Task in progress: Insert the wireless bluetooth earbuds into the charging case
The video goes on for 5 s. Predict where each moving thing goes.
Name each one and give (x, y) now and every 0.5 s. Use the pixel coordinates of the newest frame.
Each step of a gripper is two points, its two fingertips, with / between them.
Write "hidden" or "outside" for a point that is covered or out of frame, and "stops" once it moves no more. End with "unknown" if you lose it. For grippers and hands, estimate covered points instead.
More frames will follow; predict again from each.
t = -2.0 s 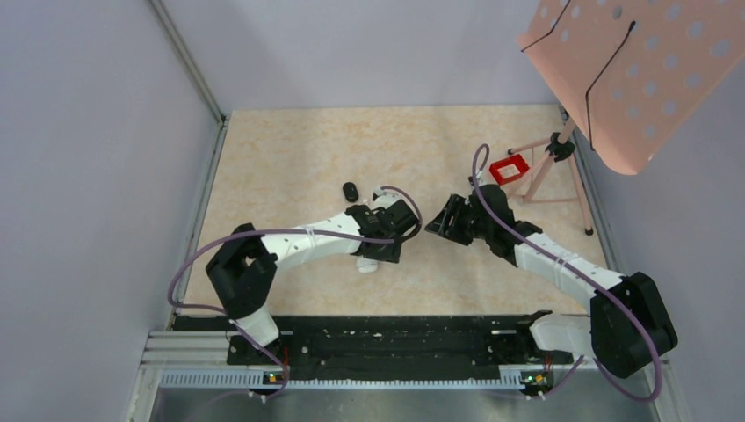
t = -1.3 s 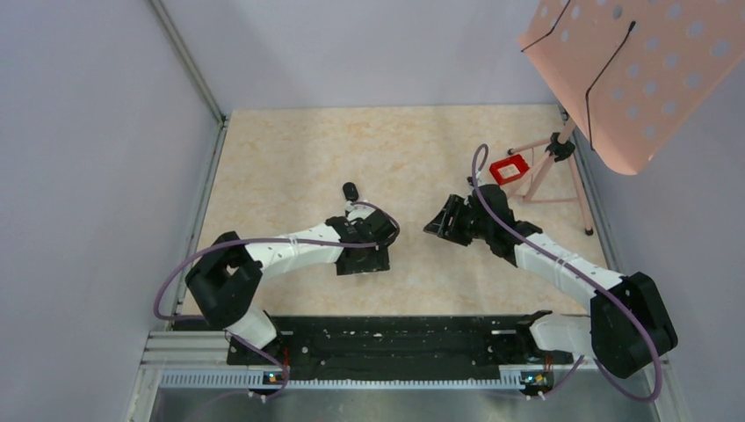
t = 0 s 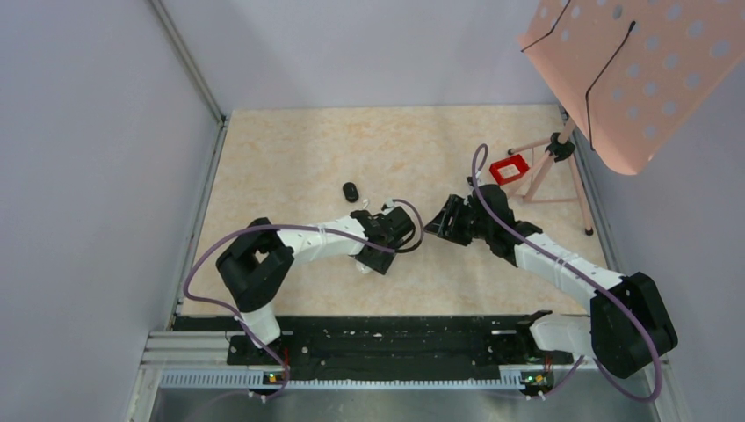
white charging case: (365, 266) (365, 266) (364, 266) (362, 264) (361, 261) (360, 259) (361, 255) (365, 233) (373, 211) (377, 201) (378, 200)
robot's left gripper: (354, 255)/(376, 267) (360, 255)/(377, 266) (358, 258)/(372, 267) (362, 257)/(369, 262) (359, 255)/(368, 261) (353, 254)/(364, 260) (357, 256)/(364, 260) (370, 220)/(378, 221) (378, 205)/(382, 202) (384, 192)/(386, 188) (384, 193)/(386, 189)
robot's right gripper: (426, 228)/(437, 233) (426, 228)/(437, 233) (425, 228)/(437, 233) (425, 228)/(436, 233) (425, 228)/(436, 233) (425, 228)/(436, 232) (425, 227)/(436, 232) (415, 218)/(425, 222) (407, 207)/(410, 208) (394, 209)/(394, 211) (385, 201)/(384, 202)

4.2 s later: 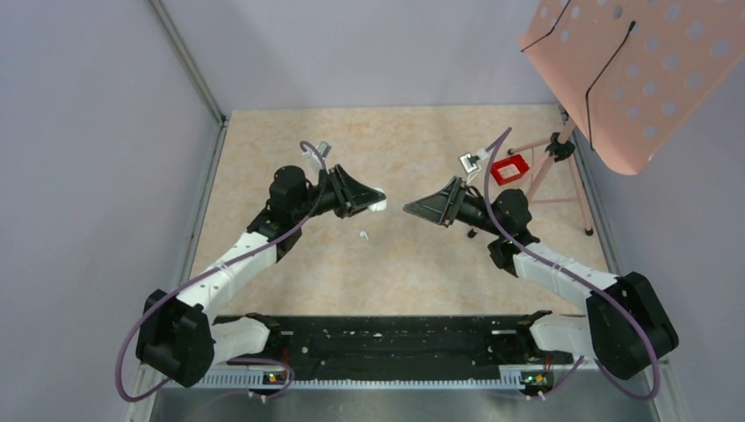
robot's left gripper: (381, 198)/(384, 195) (384, 192)/(386, 189) (384, 195)/(386, 191) (384, 196)/(386, 192) (382, 196)/(384, 192) (372, 202)/(380, 193) (373, 202)/(376, 199) (375, 200)/(376, 200) (374, 206)/(376, 204) stops
robot's right gripper: (404, 206)/(405, 206) (390, 207)/(390, 209) (384, 200)/(383, 202) (380, 201)/(379, 203) (378, 202)/(378, 203) (380, 206)/(380, 207) (381, 205)/(381, 206) (382, 205)/(382, 205) (385, 209)/(384, 211) (390, 204)/(389, 207) (391, 205)/(392, 209)

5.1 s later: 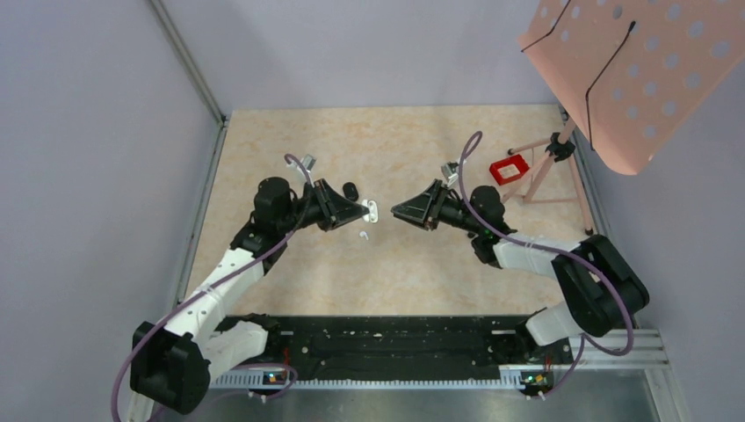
white charging case: (370, 211) (338, 227) (339, 235) (339, 236) (339, 237) (341, 238) (352, 238) (365, 234) (352, 233) (344, 236) (343, 239)
white earbud: hidden (365, 203) (365, 203) hidden hidden hidden hidden (380, 241) (380, 241) hidden hidden
robot's left gripper: (365, 211)/(367, 209) (334, 227)/(336, 224) (335, 234)/(337, 232) (334, 236)/(336, 234) (334, 236)/(336, 233) (335, 236)/(337, 234) (349, 238)/(351, 235) (365, 232)/(366, 229) (349, 230)/(351, 227) (339, 235)/(341, 232) (337, 235)/(340, 232)
robot's right gripper: (392, 208)/(394, 212) (393, 219)/(401, 220) (369, 211)/(378, 210) (362, 201)/(370, 200) (363, 201)/(367, 200) (378, 212)/(380, 211) (391, 210)/(394, 209) (390, 197)/(392, 197) (396, 222)/(403, 221) (382, 251)/(390, 246) (376, 243)/(383, 239)

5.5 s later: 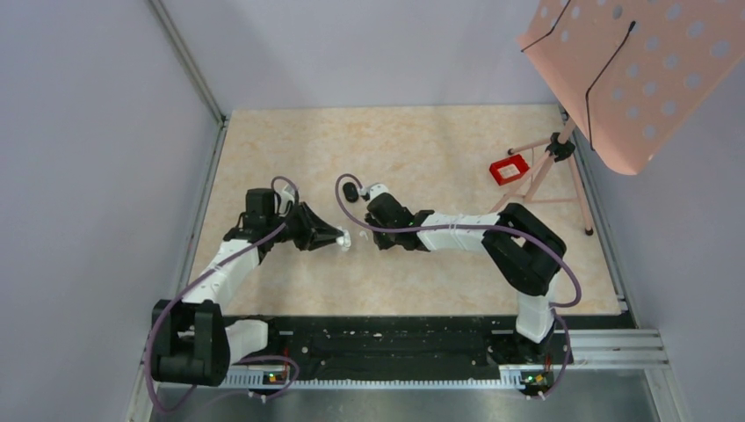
white charging case: (343, 240) (353, 241) (369, 241) (380, 242) (385, 227) (389, 215) (391, 216) (393, 214) (394, 209) stops
white earbud: hidden hidden hidden hidden (396, 211) (398, 209) (398, 206) (399, 202) (400, 198) stops
robot's left gripper: (339, 237)/(341, 234) (348, 239)/(350, 236) (373, 239)/(375, 238) (377, 238)/(378, 237) (383, 223)/(384, 220) (386, 211)/(387, 207) (388, 212)/(389, 209) (390, 213)/(390, 210) (392, 202)/(392, 198) stops
robot's right gripper: (377, 240)/(380, 238) (392, 221)/(396, 220) (398, 214)/(401, 212) (398, 215)/(401, 213) (395, 211)/(398, 209) (402, 207)/(404, 204) (399, 204)/(401, 202) (399, 200)/(402, 197) (403, 196)/(405, 193) stops

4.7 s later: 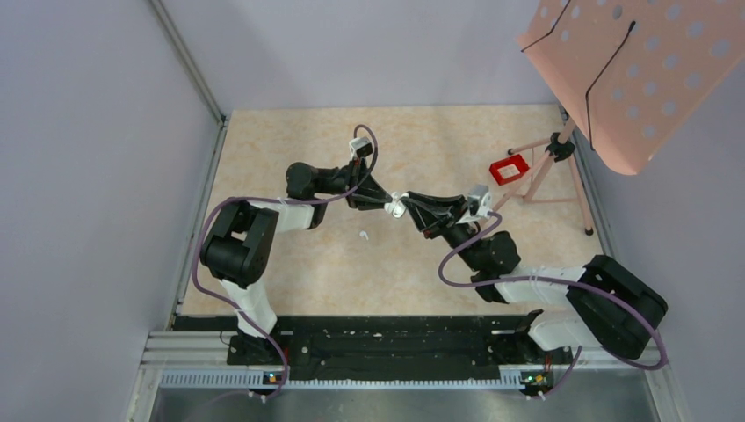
white charging case: (396, 207) (396, 207) (396, 207) (396, 208) (396, 210) (396, 212) (396, 212) (396, 213) (395, 216) (393, 223) (393, 226)
robot's left gripper: (393, 203)/(392, 200) (393, 203)/(392, 199) (393, 203)/(393, 200) (393, 204)/(392, 200) (393, 208)/(393, 205) (394, 208)/(393, 204) (394, 207)/(394, 204) (394, 207)/(393, 204) (393, 214)/(392, 211) stops
robot's right gripper: (404, 194)/(407, 191) (404, 193)/(407, 190) (402, 190)/(405, 187) (401, 191)/(404, 189) (403, 199)/(406, 196) (406, 201)/(409, 198) (405, 204)/(408, 200) (404, 202)/(407, 198) (402, 205)/(405, 201) stops

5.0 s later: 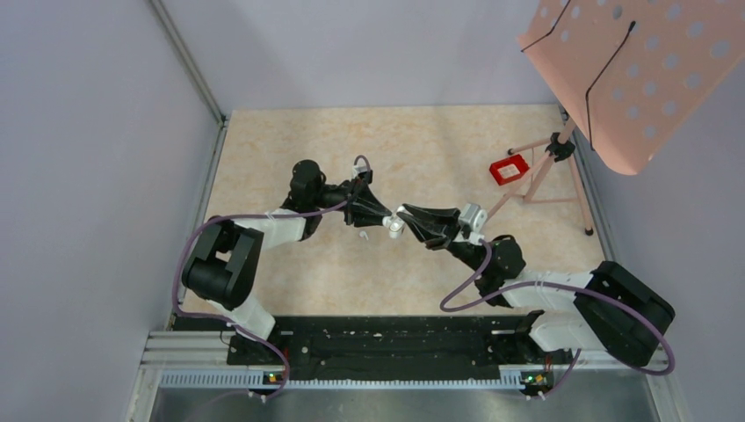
white charging case: (393, 226) (392, 224) (392, 222) (392, 222) (390, 219) (389, 219) (389, 218) (388, 215) (388, 210) (358, 219) (325, 231)
white earbud: (400, 209) (398, 211) (399, 210) (399, 210) (398, 211) (396, 212) (394, 214) (393, 212) (392, 208) (362, 217) (328, 229)
robot's left gripper: (391, 219)/(391, 214) (390, 217)/(390, 212) (390, 215)/(390, 211) (389, 215)/(389, 210) (388, 213)/(388, 209) (386, 213)/(386, 209) (386, 213)/(386, 209) (386, 212)/(386, 208) (387, 214)/(388, 210) (342, 223)/(344, 219) (317, 225)/(320, 222)
robot's right gripper: (400, 208)/(402, 205) (398, 209)/(401, 205) (399, 209)/(402, 205) (399, 209)/(402, 205) (399, 211)/(401, 207) (396, 211)/(398, 207) (388, 214)/(397, 198) (392, 214)/(410, 188) (405, 196)/(426, 180) (403, 210)/(421, 204) (368, 232)/(384, 224)

